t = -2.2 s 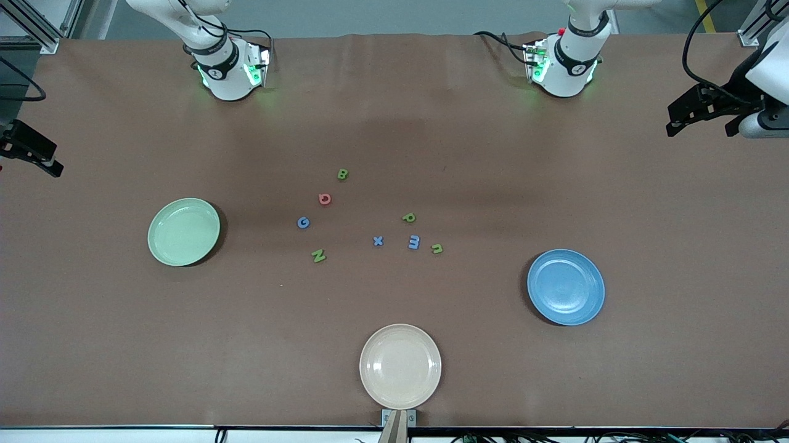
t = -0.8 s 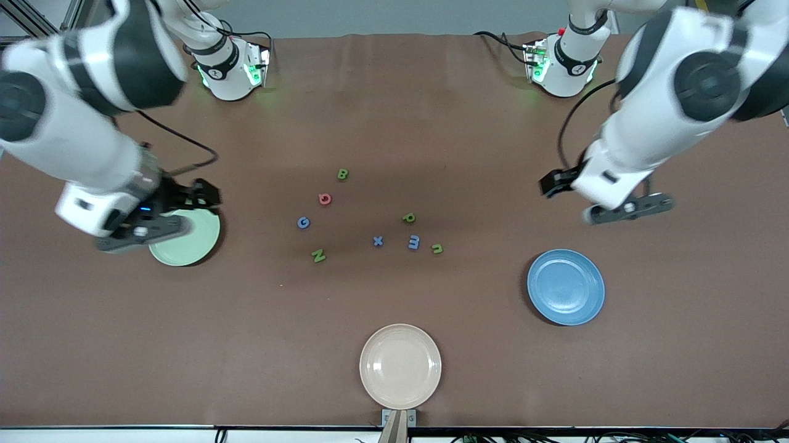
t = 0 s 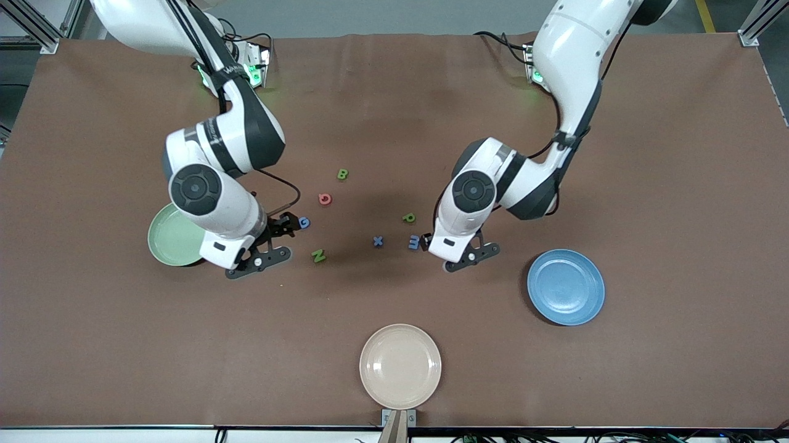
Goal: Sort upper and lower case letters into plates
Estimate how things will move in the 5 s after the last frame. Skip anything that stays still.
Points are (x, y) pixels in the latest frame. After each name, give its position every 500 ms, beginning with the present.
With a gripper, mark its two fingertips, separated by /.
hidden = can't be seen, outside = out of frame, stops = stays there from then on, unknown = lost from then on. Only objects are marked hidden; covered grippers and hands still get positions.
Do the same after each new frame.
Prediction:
robot's left gripper: (433, 245)/(463, 233) (425, 249)/(448, 241) (430, 248)/(446, 242) (440, 254)/(448, 251) (486, 277)/(494, 272) (524, 276)/(532, 270) (569, 272)/(576, 265) (573, 270)/(579, 264) (564, 278)/(586, 257) (498, 274)/(524, 252) (421, 263)/(444, 241)
robot's right gripper: (252, 248)/(290, 234) (286, 242)/(318, 229) (298, 251)/(329, 238) (301, 253)/(329, 242) (307, 257)/(330, 247) (313, 260)/(328, 253) (314, 259)/(325, 255) (256, 245)/(268, 240) (190, 230)/(201, 225) (172, 225)/(183, 221) (182, 221)/(193, 217)

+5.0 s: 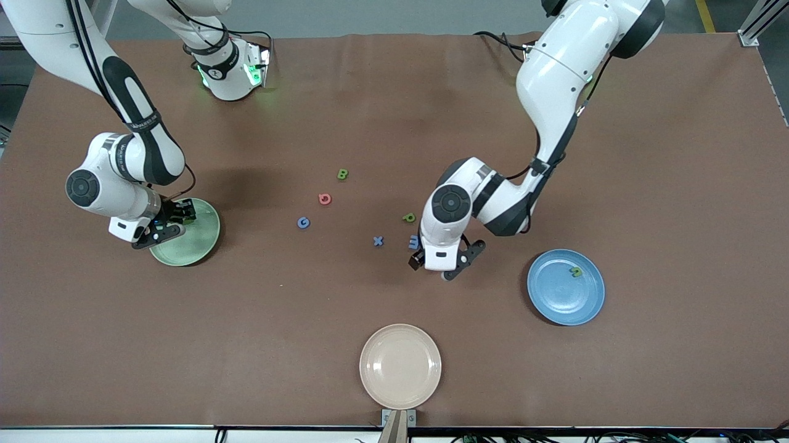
robot's left gripper: (420, 262)/(443, 241) (406, 258)/(419, 231) (411, 260)/(421, 233) (412, 258)/(421, 235) (412, 255)/(418, 238) (413, 254)/(419, 242) (455, 278)/(464, 266) (538, 279)/(552, 271) (576, 268)/(591, 262) (580, 269)/(595, 264) (575, 265)/(589, 260)
robot's right gripper: (183, 221)/(193, 217) (178, 222)/(196, 215) (193, 221)/(225, 214) (253, 214)/(285, 211) (291, 213)/(322, 212) (289, 217)/(317, 217) (294, 223)/(314, 223) (295, 225)/(311, 225) (298, 225)/(309, 225) (281, 227)/(293, 227) (219, 235)/(231, 233)

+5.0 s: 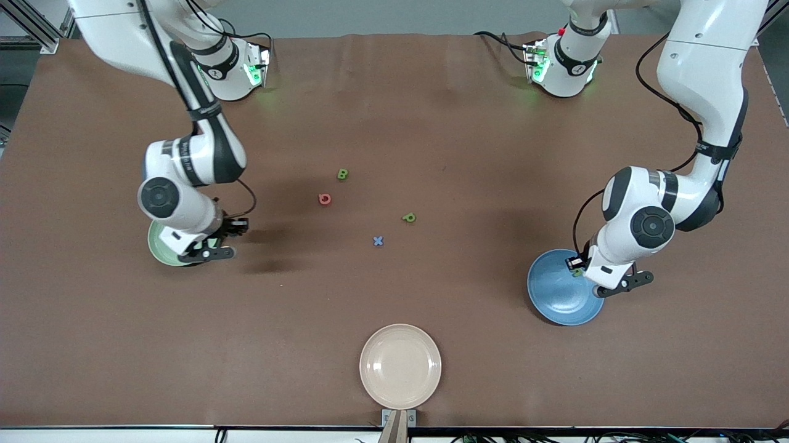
robot's left gripper: (576, 265)/(589, 260) (573, 273)/(587, 268) (550, 283)/(577, 269) (479, 263)/(505, 244) (418, 227)/(438, 208) (408, 229)/(421, 212) (402, 227)/(413, 211) (405, 227)/(414, 213) (410, 230)/(415, 221) (475, 277)/(480, 268) (538, 292)/(543, 283)
robot's right gripper: (225, 234)/(237, 233) (182, 237)/(194, 235) (190, 238)/(202, 235) (178, 233)/(207, 227) (215, 209)/(249, 206) (270, 199)/(303, 191) (303, 198)/(333, 187) (306, 204)/(335, 192) (310, 206)/(334, 195) (311, 205)/(334, 195) (317, 202)/(334, 194)

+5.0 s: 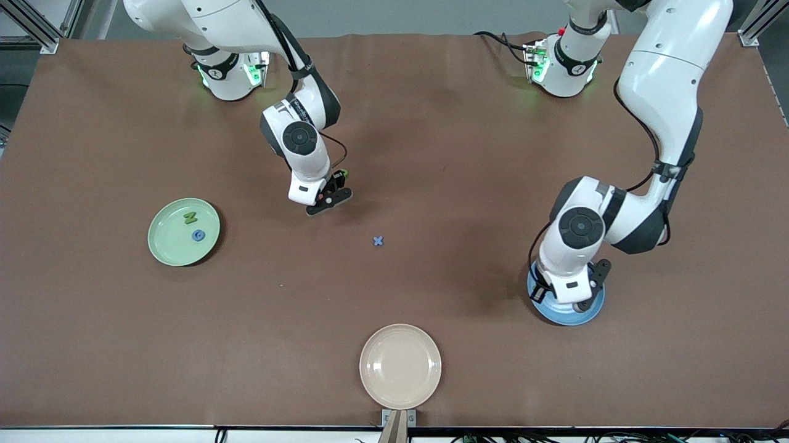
robot's left gripper: (539, 292)/(544, 283) (548, 293)/(557, 274) (503, 292)/(517, 262) (417, 265)/(432, 237) (383, 256)/(396, 228) (375, 254)/(382, 227) (378, 251)/(381, 230) (376, 244)/(377, 235) (405, 270)/(408, 262) (486, 283)/(492, 274) (553, 281)/(559, 272)
robot's right gripper: (317, 202)/(334, 194) (321, 201)/(332, 196) (309, 203)/(320, 198) (228, 222)/(239, 215) (194, 226)/(205, 219) (197, 224)/(207, 218) (186, 229)/(212, 215) (207, 207)/(239, 200) (286, 173)/(317, 178) (332, 160)/(361, 169) (332, 169)/(359, 178)

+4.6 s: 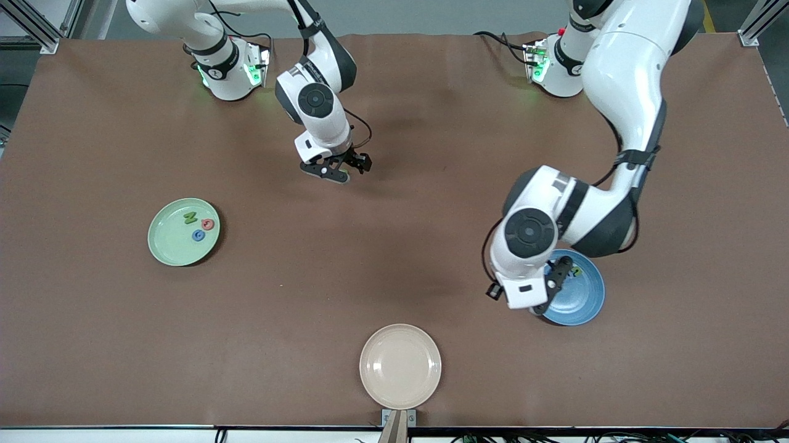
robot's left gripper: (500, 283)/(506, 273) (566, 280)/(572, 271) (591, 283)/(598, 275) (588, 285)/(595, 277) (580, 292)/(591, 279) (591, 298)/(617, 272) (639, 262)/(680, 242) (683, 190)/(740, 182) (699, 150)/(756, 146) (691, 149)/(747, 146) (685, 149)/(742, 147)
robot's right gripper: (334, 162)/(362, 170) (332, 170)/(359, 179) (336, 174)/(355, 180) (342, 176)/(353, 179) (343, 176)/(351, 179) (307, 200)/(316, 201) (216, 233)/(226, 233) (167, 233)/(176, 232) (174, 235)/(182, 234) (180, 237)/(191, 236) (181, 236)/(210, 233)

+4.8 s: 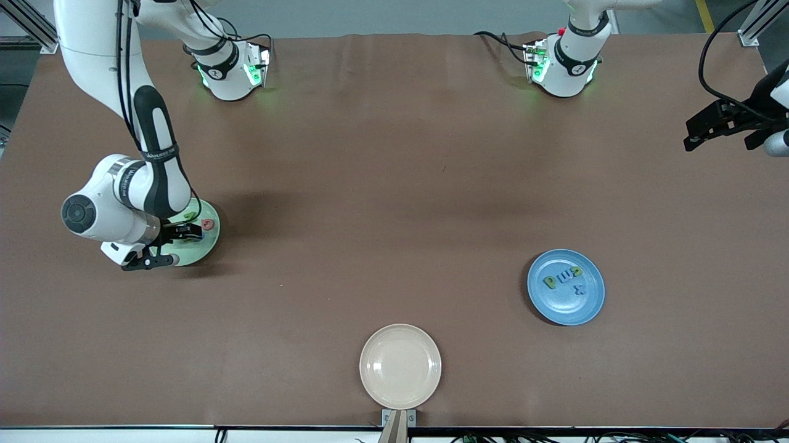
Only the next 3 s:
robot's left gripper: (686, 149)/(742, 147) (686, 149)/(743, 147) (685, 150)/(741, 148) (688, 149)/(745, 147) (688, 147)/(744, 146) (685, 145)/(741, 144) (663, 146)/(717, 146)
robot's right gripper: (174, 240)/(199, 236) (186, 224)/(219, 221) (152, 193)/(193, 189) (96, 180)/(142, 177) (84, 180)/(131, 178) (77, 180)/(124, 178) (45, 177)/(96, 176)

